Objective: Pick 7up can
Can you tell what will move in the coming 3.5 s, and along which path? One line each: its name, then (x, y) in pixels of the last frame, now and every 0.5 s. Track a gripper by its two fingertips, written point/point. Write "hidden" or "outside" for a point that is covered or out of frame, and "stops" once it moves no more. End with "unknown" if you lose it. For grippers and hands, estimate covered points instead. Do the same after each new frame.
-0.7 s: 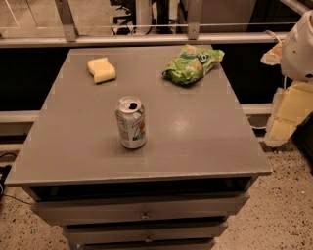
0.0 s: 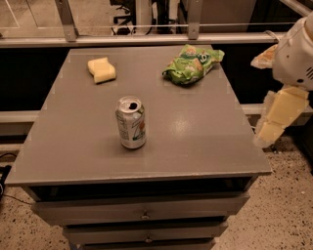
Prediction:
silver 7up can: (131, 123) (131, 123) (131, 123) (131, 123) (131, 123) (131, 124) (133, 120) (135, 115)
robot gripper: (252, 63)/(259, 144) (218, 73)/(222, 148) (183, 83)/(184, 152) (155, 90)/(154, 155) (139, 94)/(136, 157) (127, 108)/(123, 144) (128, 108)/(124, 134) (131, 103)/(127, 128)

